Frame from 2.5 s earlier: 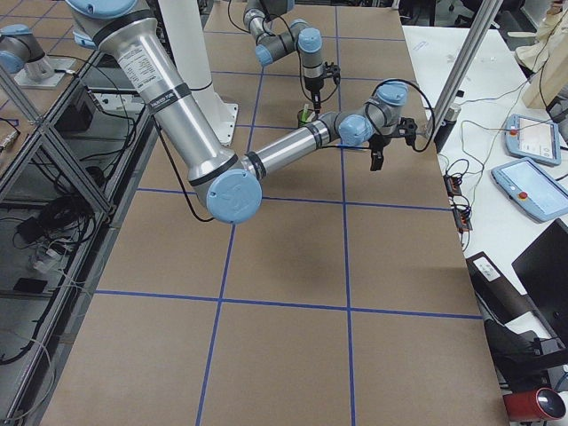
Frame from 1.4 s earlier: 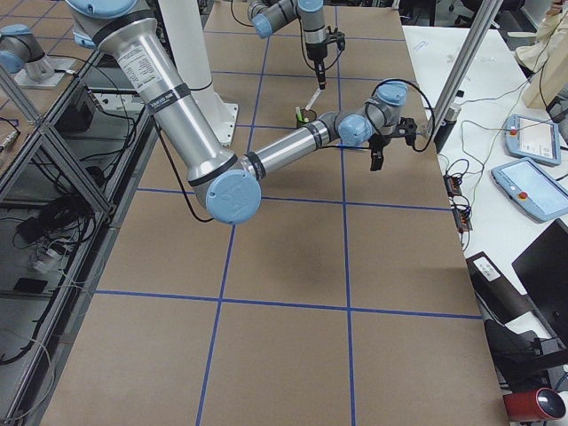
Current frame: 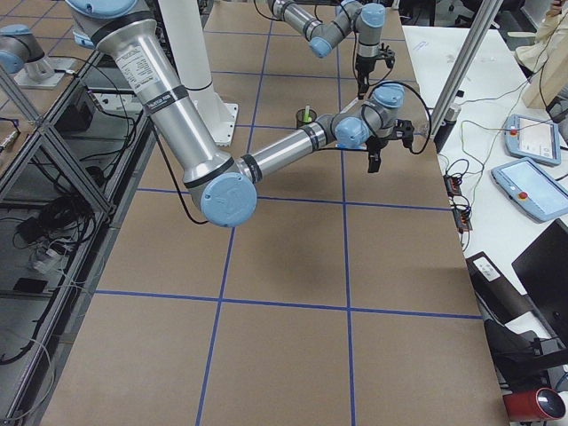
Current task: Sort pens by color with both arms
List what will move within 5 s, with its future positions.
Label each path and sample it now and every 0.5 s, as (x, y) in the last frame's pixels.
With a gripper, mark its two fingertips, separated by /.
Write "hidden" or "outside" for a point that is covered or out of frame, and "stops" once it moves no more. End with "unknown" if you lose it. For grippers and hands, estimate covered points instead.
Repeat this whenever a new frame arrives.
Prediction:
white marker with red cap: (351, 106) hidden hidden hidden hidden hidden hidden (352, 142) stops
robot's left gripper: (359, 97)/(359, 99) (358, 107)/(358, 109) (357, 115)/(357, 117) (355, 119)/(355, 121) (355, 118)/(356, 122) (353, 112)/(354, 117) (345, 96)/(345, 100) (339, 83)/(338, 87) (335, 70)/(334, 73) (332, 63)/(331, 67) (330, 61)/(329, 65)
robot's right gripper: (369, 151)/(370, 172) (369, 151)/(370, 172) (369, 151)/(370, 172) (368, 152)/(370, 173) (368, 151)/(370, 172) (367, 151)/(368, 172) (366, 150)/(366, 170) (367, 137)/(364, 157) (363, 113)/(354, 131) (346, 94)/(340, 112) (333, 81)/(333, 99)

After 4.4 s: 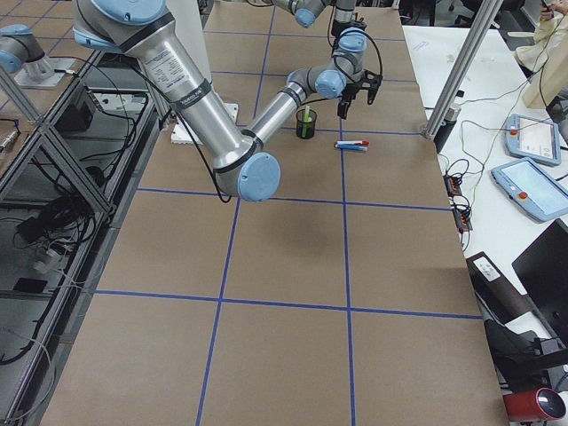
robot's left gripper: (333, 64)/(331, 68) (332, 62)/(330, 65) (327, 60)/(326, 63) (324, 59)/(323, 62) (320, 56)/(319, 60) (318, 53)/(317, 57) stops
robot's right gripper: (350, 98)/(342, 116) (336, 84)/(334, 103) (328, 75)/(334, 92) (327, 79)/(338, 91) (323, 89)/(336, 100) (315, 94)/(327, 105) (306, 100)/(317, 109) (306, 106)/(315, 112) (304, 107)/(312, 113) stops

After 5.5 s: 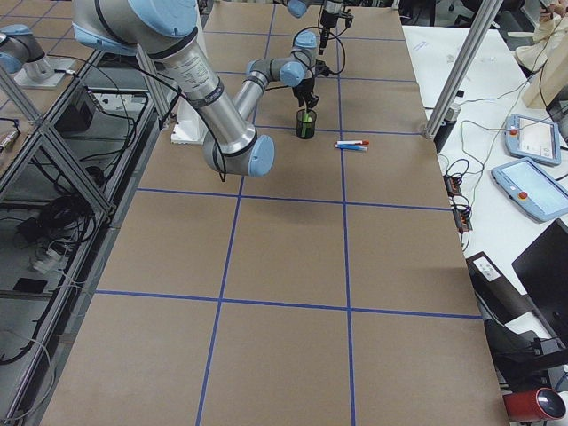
green highlighter pen: (305, 121) (305, 121) (305, 121) (305, 121) (304, 121) (304, 121) (305, 117) (305, 112) (305, 106) (311, 99) (319, 96)
robot's right gripper: (301, 107)/(308, 113) (301, 108)/(308, 113) (303, 109)/(308, 113) (305, 110)/(309, 112) (306, 110)/(309, 113) (307, 110)/(309, 112) (310, 108)/(313, 110) (312, 98)/(314, 100) (311, 93)/(314, 95) (319, 84)/(321, 86) (334, 81)/(335, 84)

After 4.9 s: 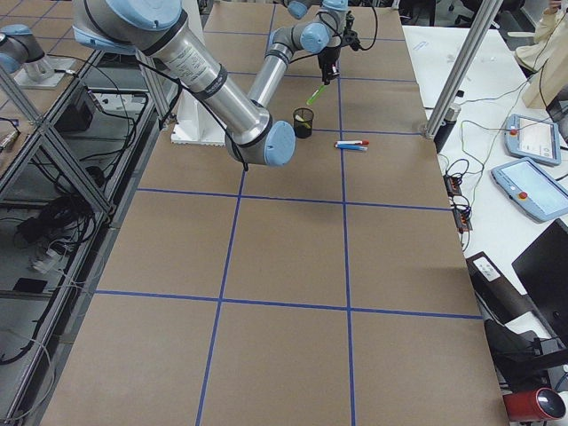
green highlighter pen: (316, 94) (332, 102) (347, 110) (351, 122) (351, 124) (350, 126) (348, 127) (351, 133) (353, 138) stops
robot's left gripper: (320, 53)/(319, 57) (320, 52)/(319, 57) (320, 52)/(319, 57) (320, 52)/(319, 57) (320, 52)/(319, 57) (320, 52)/(319, 57) (320, 52)/(319, 57) (320, 52)/(319, 57) (321, 52)/(321, 57) (320, 55)/(322, 60) (317, 64)/(320, 70)
robot's right gripper: (331, 81)/(332, 84) (346, 87)/(347, 90) (356, 101)/(357, 104) (360, 112)/(361, 115) (361, 116)/(362, 119) (358, 118)/(359, 121) (356, 119)/(357, 122) (356, 118)/(358, 124) (356, 115)/(360, 126) (359, 122)/(366, 138) (357, 135)/(364, 152)

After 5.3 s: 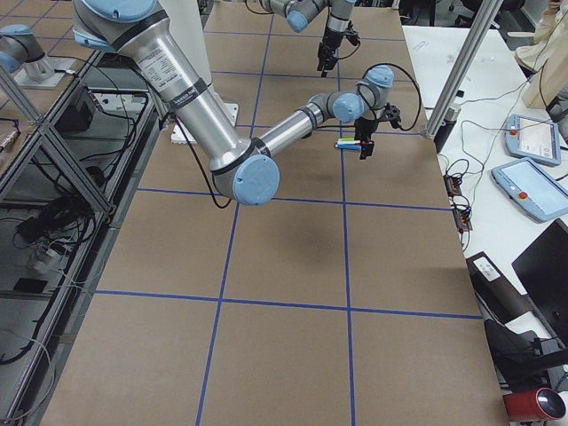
robot's left gripper: (318, 71)/(322, 77) (315, 81)/(319, 88) (307, 92)/(311, 99) (308, 105)/(314, 111) (305, 107)/(312, 114) (297, 111)/(304, 119) (296, 112)/(302, 119) (296, 113)/(301, 119) (293, 115)/(297, 121) stops
robot's right gripper: (356, 141)/(362, 159) (349, 142)/(353, 160) (347, 148)/(351, 165) (347, 151)/(352, 168) stops

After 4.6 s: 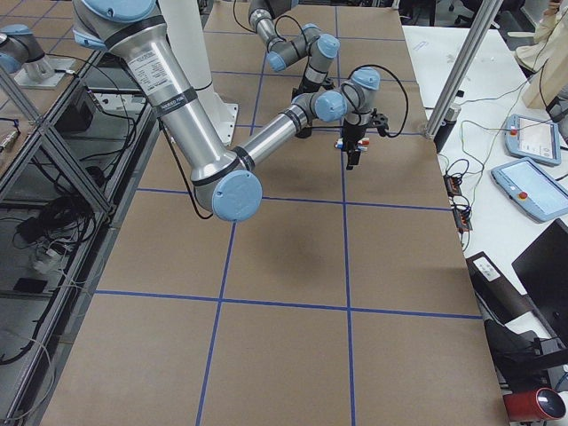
robot's left gripper: (292, 116)/(296, 121) (293, 117)/(296, 121) (293, 117)/(295, 120) (294, 117)/(295, 119) (293, 111)/(294, 114) (288, 100)/(290, 102) (297, 92)/(298, 94) (319, 89)/(320, 91) (341, 103)/(342, 105) (348, 111)/(349, 113) (345, 121)/(345, 123)

